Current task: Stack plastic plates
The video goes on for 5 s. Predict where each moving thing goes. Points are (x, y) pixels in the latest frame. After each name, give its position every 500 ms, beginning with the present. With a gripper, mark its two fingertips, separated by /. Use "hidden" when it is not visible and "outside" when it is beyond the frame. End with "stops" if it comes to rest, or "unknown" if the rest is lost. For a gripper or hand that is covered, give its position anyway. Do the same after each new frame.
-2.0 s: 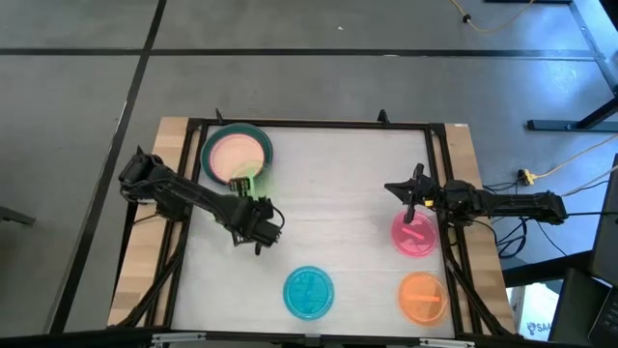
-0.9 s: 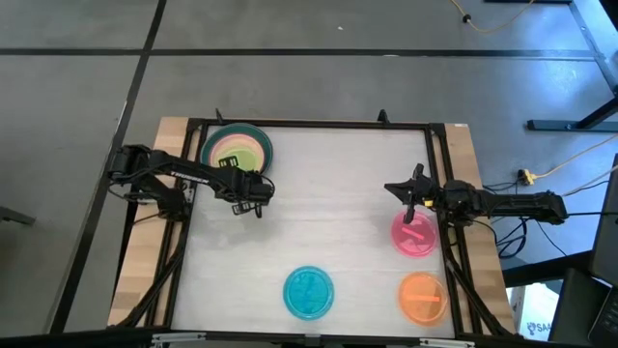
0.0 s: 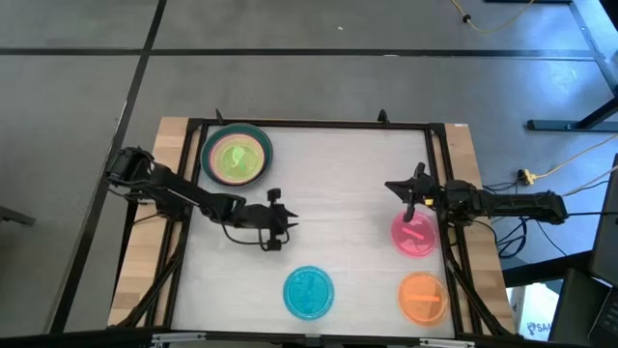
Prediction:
translucent pink plate: (414, 234) (414, 234) (414, 234) (414, 234) (413, 233) (409, 229) (367, 228) (333, 224) (326, 219) (328, 216) (329, 211)
robot's left gripper: (298, 216)/(298, 222) (295, 215)/(295, 221) (295, 221)/(295, 227) (296, 221)/(296, 227) (295, 224)/(295, 230) (295, 226)/(294, 232) (294, 228)/(294, 234) (294, 228)/(294, 234) (294, 229)/(294, 236) (314, 240)/(312, 246) (321, 234)/(321, 240)
robot's right gripper: (386, 183)/(386, 183) (382, 180)/(382, 179) (375, 208)/(375, 208) (379, 245)/(380, 244) (390, 251)/(397, 240) (394, 246)/(397, 242) (373, 241)/(373, 241) (335, 245)/(335, 245) (331, 251)/(329, 241) (334, 271)/(332, 260) (333, 264)/(331, 254)

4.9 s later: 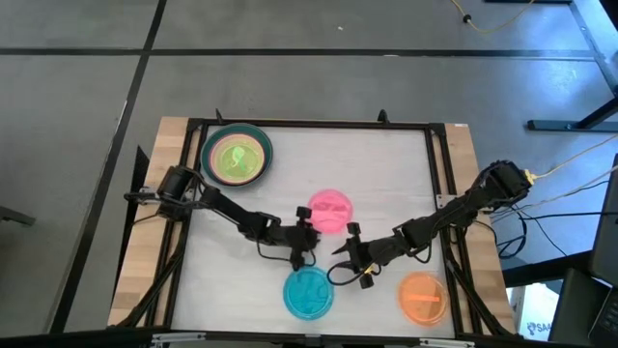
translucent pink plate: (329, 212) (330, 210) (327, 208) (296, 191) (266, 175) (235, 159) stops
robot's left gripper: (321, 234)/(320, 240) (322, 227)/(321, 233) (320, 225)/(320, 227) (314, 223)/(314, 223) (271, 189)/(271, 189) (245, 170)/(245, 170) (261, 181)/(264, 186) (284, 223)/(284, 229) (305, 249)/(305, 255) (307, 263)/(306, 268) (307, 268)/(306, 273)
robot's right gripper: (334, 265)/(332, 254) (333, 263)/(331, 253) (333, 260)/(331, 250) (332, 259)/(331, 249) (333, 257)/(332, 247) (332, 252)/(332, 242) stops

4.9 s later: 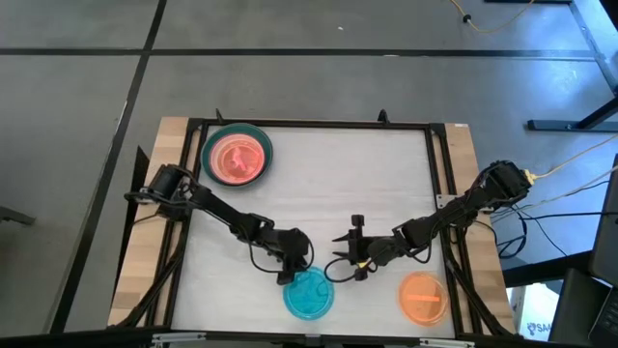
translucent blue plate: (308, 293) (303, 294) (295, 270) (275, 211) (256, 153) (237, 151) (240, 156) stops
robot's left gripper: (306, 266)/(305, 271) (307, 269)/(307, 269) (299, 246)/(299, 246) (278, 203)/(278, 203) (243, 141)/(243, 141) (226, 141)/(226, 141) (232, 146)/(238, 150) (270, 184)/(272, 191) (276, 210)/(276, 219) (282, 213)/(282, 221) (282, 213)/(282, 222)
robot's right gripper: (332, 251)/(332, 241) (332, 251)/(332, 240) (333, 250)/(333, 240) (333, 249)/(333, 239) (332, 242)/(333, 232) (333, 242)/(333, 232) (333, 242)/(333, 232) (331, 243)/(331, 233) (363, 264)/(362, 254) (413, 278)/(416, 269) (416, 282)/(418, 273)

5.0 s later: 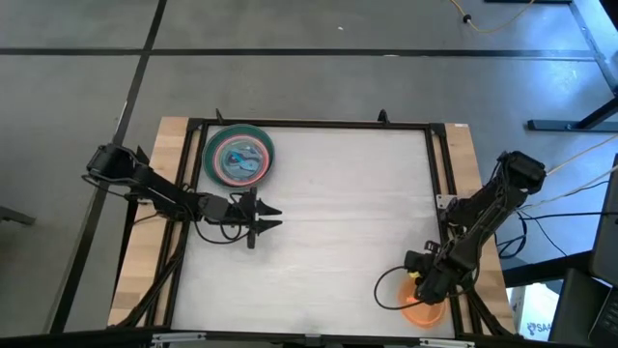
translucent orange plate: (422, 301) (413, 303) (381, 275) (358, 253) (334, 232) (325, 222) (325, 220) (308, 206) (280, 184) (252, 167) (235, 158)
robot's left gripper: (282, 213)/(282, 222) (282, 213)/(282, 222) (282, 213)/(282, 221) (282, 213)/(283, 222) (306, 227)/(306, 236) (317, 237)/(315, 246) (317, 234)/(316, 242) (315, 236)/(315, 237) (291, 208)/(291, 208) (251, 170)/(252, 170) (245, 168)/(245, 168)
robot's right gripper: (416, 282)/(418, 273) (412, 278)/(412, 278) (389, 253)/(389, 253) (356, 217)/(356, 217) (338, 209)/(340, 205) (339, 228)/(343, 216) (337, 231)/(341, 220) (334, 239)/(338, 227) (339, 244)/(343, 231) (340, 242)/(344, 229) (340, 238)/(344, 226)

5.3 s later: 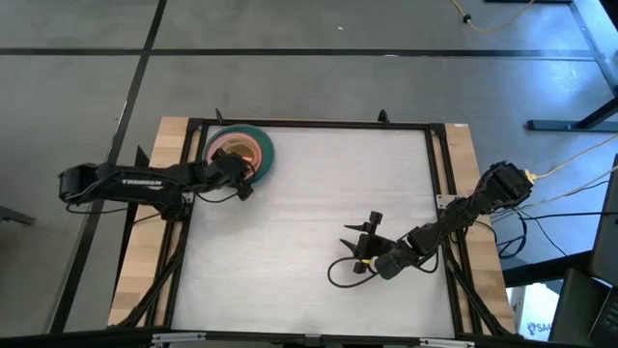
robot's left gripper: (250, 170)/(250, 170) (247, 170)/(248, 170) (253, 164)/(256, 168) (276, 170)/(277, 172) (273, 177)/(273, 177) (258, 178)/(258, 178) (253, 179)/(253, 179) (249, 179)/(249, 179) (243, 175)/(243, 175) stops
robot's right gripper: (340, 238)/(344, 226) (340, 238)/(345, 226) (340, 240)/(344, 228) (341, 223)/(344, 212) (358, 199)/(358, 197) (378, 188)/(378, 188) (387, 185)/(387, 185) stops

